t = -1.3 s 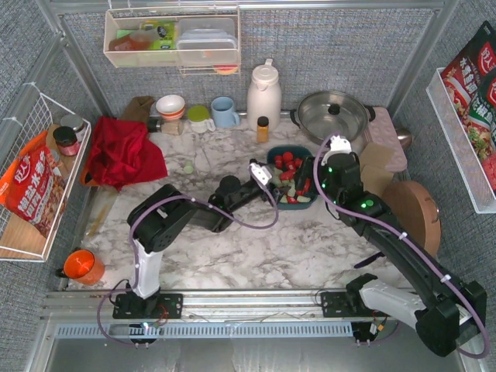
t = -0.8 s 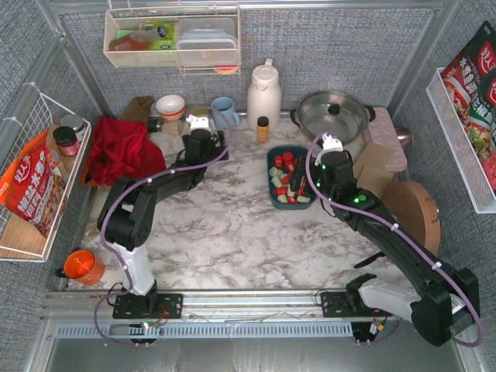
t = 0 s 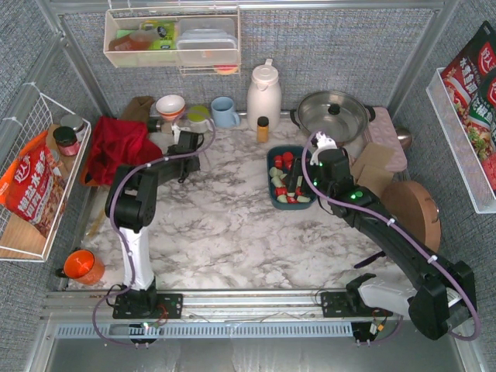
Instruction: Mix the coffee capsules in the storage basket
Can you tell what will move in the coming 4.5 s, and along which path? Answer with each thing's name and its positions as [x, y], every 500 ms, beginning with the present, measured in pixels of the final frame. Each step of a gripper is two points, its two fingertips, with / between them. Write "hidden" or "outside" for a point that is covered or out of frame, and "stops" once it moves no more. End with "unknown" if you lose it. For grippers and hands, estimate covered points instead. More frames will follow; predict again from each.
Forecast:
robot's left gripper: [179, 168]/[192, 166] [212, 158]/[221, 159] [265, 157]/[283, 163] [207, 166]/[233, 167] [151, 194]/[180, 191] [128, 205]/[155, 198] [111, 207]/[135, 194] [117, 192]/[142, 181] stops
robot's right gripper: [284, 179]/[305, 178] [284, 179]/[304, 178] [301, 177]/[324, 178] [323, 191]/[350, 195] [336, 191]/[362, 196] [324, 187]/[350, 188] stops

